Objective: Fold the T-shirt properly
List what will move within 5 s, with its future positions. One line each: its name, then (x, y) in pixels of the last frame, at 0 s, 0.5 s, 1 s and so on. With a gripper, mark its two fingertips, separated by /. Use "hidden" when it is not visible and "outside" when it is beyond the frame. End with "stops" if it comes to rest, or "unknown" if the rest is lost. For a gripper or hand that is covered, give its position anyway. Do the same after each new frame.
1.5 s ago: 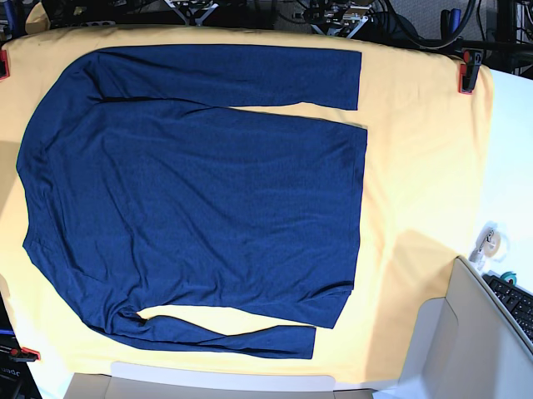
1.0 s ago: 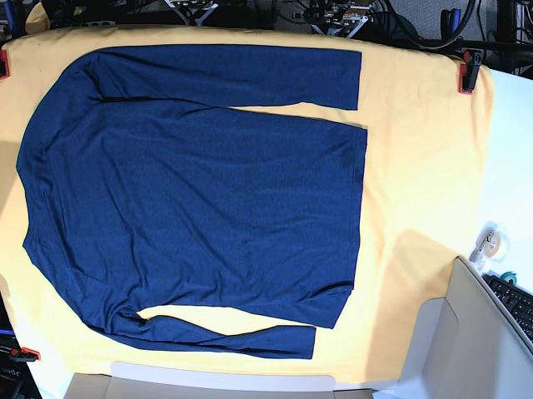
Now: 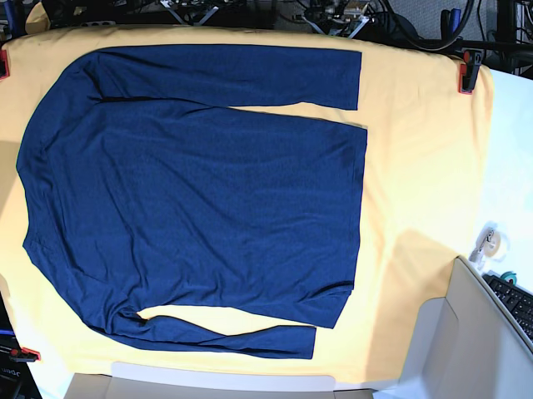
robot's left gripper: (326, 22)/(326, 22) (336, 5)/(336, 5) (352, 13)/(352, 12) (342, 32)/(341, 32) (359, 66)/(353, 65) (359, 81)/(350, 78) (357, 80)/(348, 77) (357, 79)/(349, 76) (362, 80)/(353, 77) (361, 75)/(352, 73) (361, 75)/(352, 72)
robot's right gripper: (203, 5)/(202, 5) outside outside (147, 23)/(147, 23) (89, 43)/(84, 40) (54, 40)/(49, 29) (77, 72)/(73, 62) (89, 70)/(89, 60) (94, 62)/(94, 52) (87, 62)/(90, 48) (85, 81)/(90, 67)

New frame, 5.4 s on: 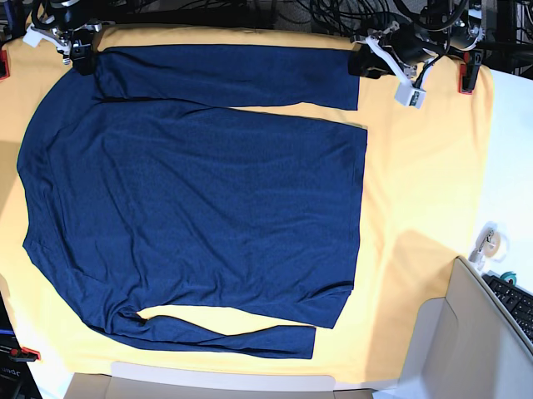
dark blue long-sleeved T-shirt: (193, 191) (193, 191) (193, 191) (193, 192) (193, 198) (192, 210) (192, 213) (192, 217) stops
robot's left gripper: (363, 64)/(352, 61) (371, 66)/(359, 64) (348, 64)/(336, 62) (331, 55)/(331, 55) (331, 74)/(331, 74) (334, 137)/(333, 137) (343, 128)/(342, 128) (344, 158)/(343, 158) (357, 162)/(356, 162) (357, 150)/(350, 148) (357, 150)/(350, 148)
robot's right gripper: (94, 72)/(94, 71) (96, 75)/(96, 74) (94, 76)/(95, 75) (94, 78)/(94, 77) (98, 90)/(98, 90) (79, 144)/(79, 143) (88, 129)/(88, 128) (80, 145)/(80, 144) (87, 144)/(86, 143) (105, 143)/(105, 142) (112, 135)/(112, 134)

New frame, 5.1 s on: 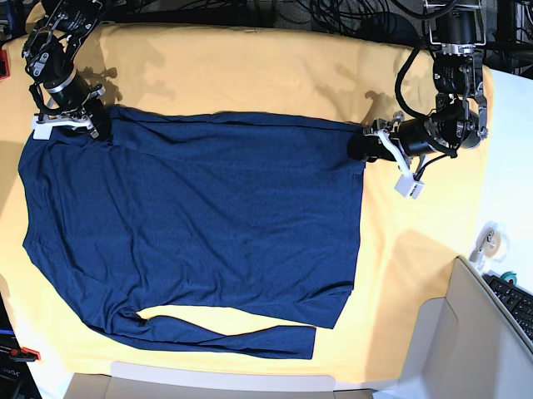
robot's left gripper: (357, 150)/(350, 148) (358, 150)/(351, 148) (362, 154)/(354, 151) (361, 149)/(353, 145) (362, 142)/(354, 139) (362, 142)/(351, 137) (363, 142)/(352, 138) (389, 143)/(378, 141) (378, 140)/(368, 138) (375, 146)/(363, 144) (359, 138)/(348, 136)
robot's right gripper: (113, 134)/(112, 133) (123, 136)/(119, 127) (109, 112)/(103, 103) (77, 109)/(71, 99) (34, 117)/(30, 107) (37, 141)/(37, 124) (43, 141)/(43, 123) (57, 133)/(57, 132) stops

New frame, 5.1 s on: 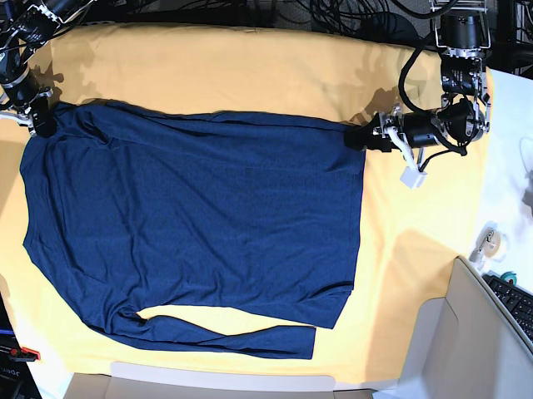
dark blue long-sleeved T-shirt: (192, 216) (190, 217) (186, 224) (187, 233) (190, 241) stops
robot's left gripper: (358, 137)/(349, 136) (348, 150)/(347, 149) (349, 185)/(349, 184) (363, 226)/(362, 226) (368, 208)/(368, 208) (380, 194)/(372, 194) (379, 190)/(372, 191) (379, 190)/(372, 190) (379, 190)/(371, 191) (382, 176)/(375, 178) (383, 188)/(372, 191)
robot's right gripper: (58, 129)/(58, 129) (57, 130)/(57, 130) (43, 163)/(43, 162) (46, 200)/(46, 199) (41, 186)/(41, 186) (43, 178)/(43, 171) (41, 189)/(41, 166) (38, 182)/(46, 158) (50, 197)/(58, 172) (56, 187)/(58, 180) (56, 187)/(58, 179)

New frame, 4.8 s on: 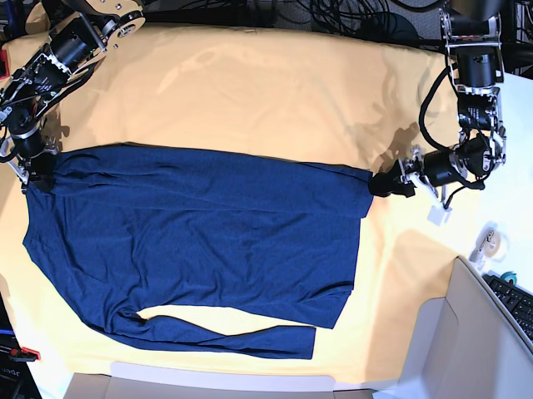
dark blue long-sleeved T-shirt: (192, 238) (192, 238) (192, 238) (192, 238) (193, 213) (194, 180) (195, 166) (196, 155) stops
robot's left gripper: (382, 182)/(371, 184) (374, 181)/(362, 184) (353, 182)/(345, 184) (349, 178)/(348, 178) (373, 157)/(372, 157) (388, 111)/(387, 111) (392, 82)/(391, 82) (392, 75)/(391, 75) stops
robot's right gripper: (56, 187)/(58, 179) (56, 187)/(58, 179) (57, 185)/(59, 178) (61, 176)/(61, 174) (54, 139)/(54, 137) (45, 102)/(45, 101) (48, 78)/(48, 77) (57, 72)/(57, 71) (65, 73)/(65, 67) (64, 74)/(66, 64) (66, 60)/(68, 50)

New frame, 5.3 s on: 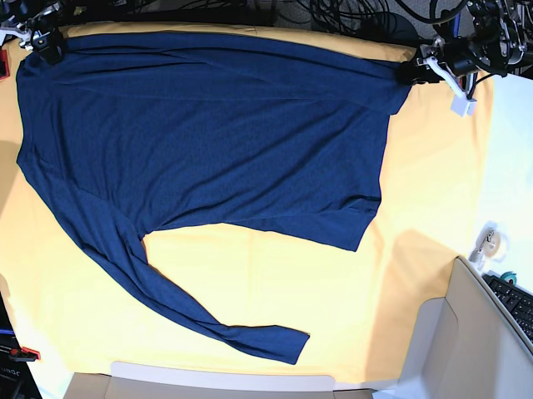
robot's left gripper: (407, 74)/(398, 74) (426, 79)/(416, 78) (445, 120)/(433, 118) (431, 141)/(420, 137) (423, 141)/(411, 137) stops
robot's right gripper: (66, 53)/(68, 43) (50, 29)/(50, 16) (25, 73)/(22, 62) outside (56, 203)/(43, 202) (34, 202)/(21, 199) (45, 188)/(32, 185) (62, 193)/(48, 192) (70, 190)/(56, 190) (71, 188)/(57, 187) (80, 185)/(65, 185)

